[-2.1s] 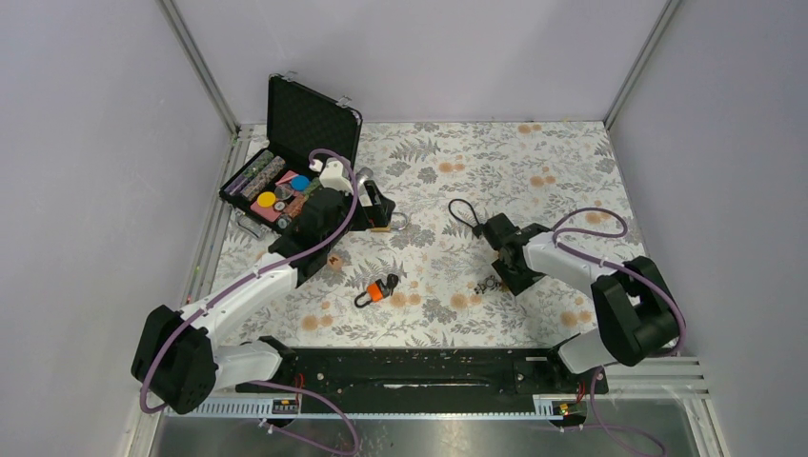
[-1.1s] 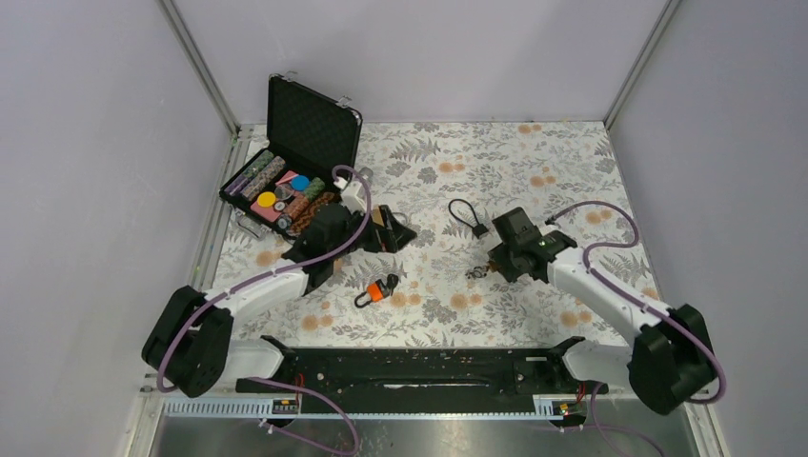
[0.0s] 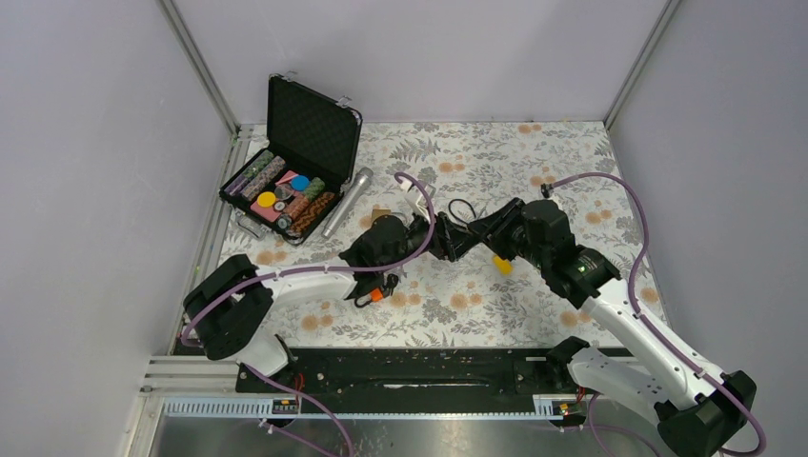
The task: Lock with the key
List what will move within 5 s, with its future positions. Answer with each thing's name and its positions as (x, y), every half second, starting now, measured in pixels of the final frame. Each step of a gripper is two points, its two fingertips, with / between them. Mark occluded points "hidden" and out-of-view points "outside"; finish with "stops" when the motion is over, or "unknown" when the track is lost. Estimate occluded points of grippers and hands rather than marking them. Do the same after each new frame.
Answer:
small brass padlock: hidden hidden (452, 225) (445, 252) (441, 256) (439, 253) (441, 245) (438, 263) (434, 276) (430, 261) (425, 225)
silver key bunch: hidden (451, 253) (422, 248) (408, 268) (405, 270) (406, 268) (419, 263) hidden (423, 295) (418, 283) (416, 253)
robot's left gripper: (466, 228)/(480, 235) (470, 229)/(472, 230) (450, 226)/(451, 229) (438, 258)/(438, 261) (435, 259)/(434, 263) (437, 258)/(437, 261) (440, 252)/(440, 255) (432, 239)/(434, 267) (438, 264)/(434, 289) (435, 282)/(435, 285) (433, 226)/(434, 229)
robot's right gripper: (470, 224)/(478, 232) (467, 216)/(489, 237) (466, 233)/(494, 227) (460, 256)/(471, 239) (459, 254)/(459, 254) (453, 251)/(453, 251) (453, 237)/(453, 237) (451, 259)/(451, 259) (441, 266)/(441, 266) (431, 269)/(435, 261) (432, 258)/(447, 234)

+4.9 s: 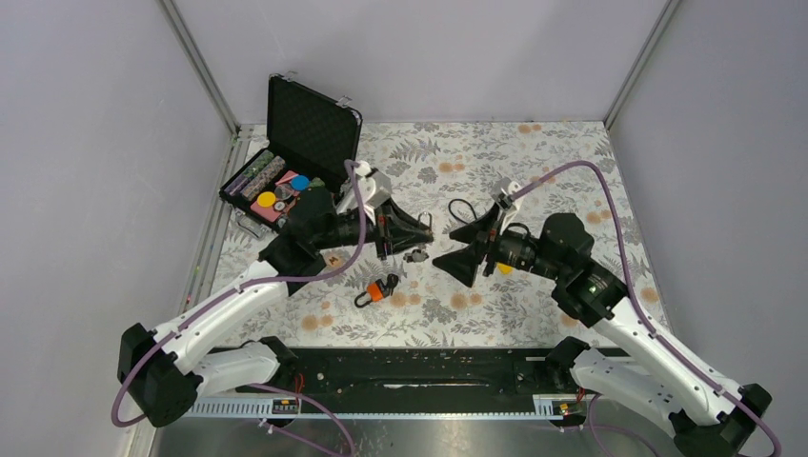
small brass padlock: (425, 226) (423, 214) (421, 203) (386, 196) (423, 216) (469, 294) (470, 304) stops
silver key bunch: (417, 254) (414, 246) (412, 238) (425, 265) (464, 258) (489, 296) stops
robot's left gripper: (433, 232)/(434, 236) (434, 207)/(435, 210) (434, 206)/(434, 209) (400, 198)/(401, 201) (435, 230)/(437, 231) (479, 292)/(483, 292) (472, 292)/(486, 293) (425, 255)/(448, 256) (359, 275)/(393, 273) (307, 258)/(339, 252) (285, 266)/(318, 261)
robot's right gripper: (433, 259)/(449, 234) (423, 233)/(432, 210) (422, 224)/(423, 221) (427, 254)/(428, 250) (473, 242)/(478, 242) (493, 287)/(498, 289) (489, 283)/(504, 290) (492, 267)/(510, 274) (430, 277)/(458, 274) (378, 292)/(395, 268) (378, 299)/(381, 272)

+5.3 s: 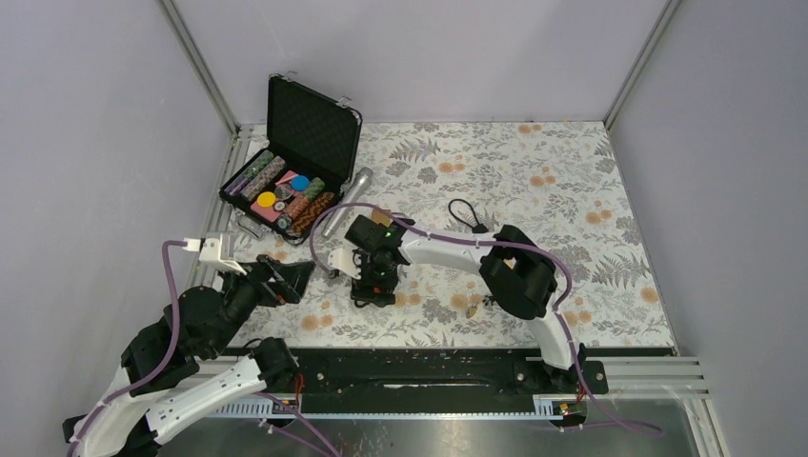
orange padlock: (371, 294) (372, 291) (383, 245) (397, 214) (404, 211) (406, 208) (399, 206) (403, 225) (413, 247) (421, 262) (424, 268)
robot's left gripper: (281, 261)/(315, 262) (286, 263)/(319, 267) (308, 259)/(342, 264) (362, 241)/(393, 254) (387, 233)/(418, 241) (394, 222)/(416, 225) (399, 220)/(407, 221) (397, 236)/(404, 240) (401, 248)/(406, 255) (411, 267)/(412, 276) (413, 273)/(413, 282)
robot's right gripper: (382, 306)/(381, 280) (379, 300)/(379, 283) (378, 248)/(391, 235) (391, 230)/(402, 239) (400, 212)/(406, 226) (402, 209)/(407, 225) (397, 203)/(406, 226) (419, 228)/(436, 230) (429, 256)/(444, 232) (441, 266)/(442, 257) (441, 268)/(441, 260)

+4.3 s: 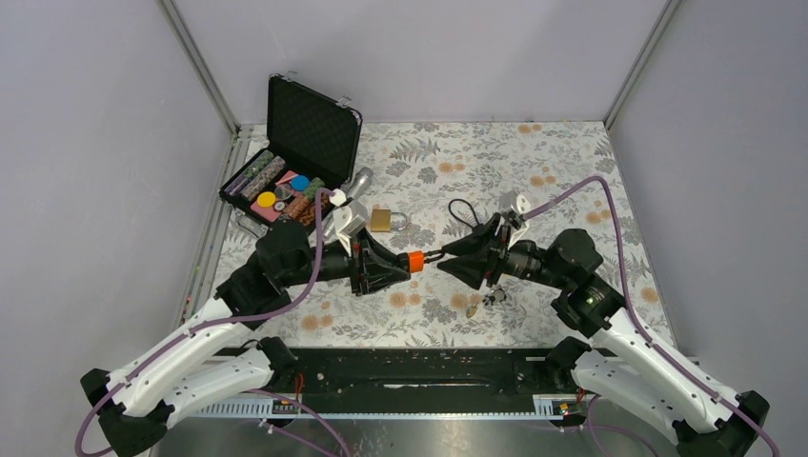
orange padlock: (420, 260) (423, 266) (423, 268) (422, 263) (422, 260) (420, 253) (420, 248) (430, 272) (436, 299) (430, 292) (431, 276)
black-headed keys: hidden hidden hidden hidden hidden hidden hidden (410, 272) (415, 313) (410, 306) (410, 299)
robot's left gripper: (408, 265)/(411, 273) (413, 271)/(413, 280) (414, 259)/(414, 291) (424, 255)/(423, 275) (426, 259)/(425, 269) (431, 254)/(431, 263) (432, 248)/(432, 256) (419, 244)/(425, 282) (434, 277)/(432, 309) (438, 287)/(436, 307) (443, 284)/(443, 291)
robot's right gripper: (437, 262)/(442, 247) (442, 269)/(443, 258) (440, 264)/(440, 264) (439, 260)/(439, 260) (439, 254)/(439, 254) (431, 251)/(431, 251) (423, 245)/(423, 245) (442, 268)/(442, 268) (440, 293)/(440, 293) (432, 290)/(432, 290) (428, 297)/(435, 267)

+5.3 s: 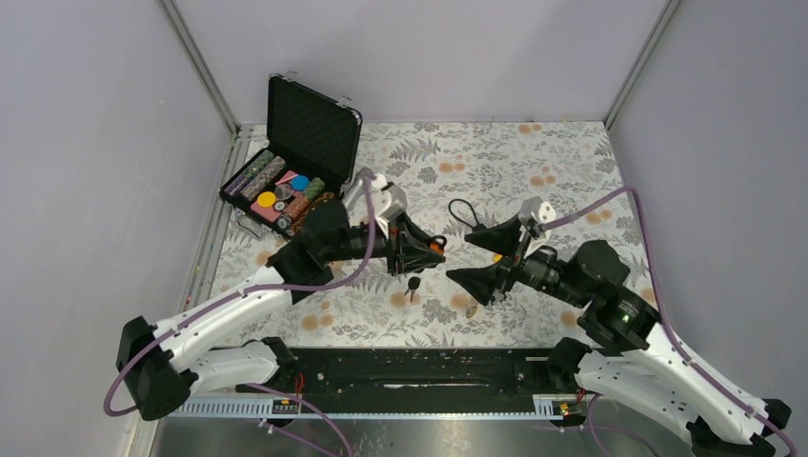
orange padlock: (436, 246) (441, 214) (439, 212) (427, 222) (411, 229) (408, 243) (392, 223) (384, 227) (383, 281) (385, 289) (385, 288)
black-headed keys: (413, 284) (433, 255) (433, 260) (430, 266) (421, 271) (419, 279) (421, 299) (414, 269) (402, 289) (400, 302) (400, 303)
robot's left gripper: (445, 250)/(446, 257) (457, 214)/(459, 221) (456, 210)/(457, 217) (436, 223)/(437, 230) (422, 225)/(423, 231) (417, 239)/(417, 246) (395, 210)/(396, 219) (392, 224)/(398, 226) (385, 282)/(390, 282) (379, 283)/(394, 283) (345, 252)/(377, 252)
robot's right gripper: (445, 269)/(463, 236) (426, 252)/(435, 228) (427, 238)/(427, 238) (417, 257)/(417, 257) (410, 263)/(410, 263) (410, 275)/(410, 275) (419, 313)/(419, 313) (409, 262)/(410, 261) (399, 281)/(400, 281) (391, 288)/(404, 289) (411, 253)/(438, 253)

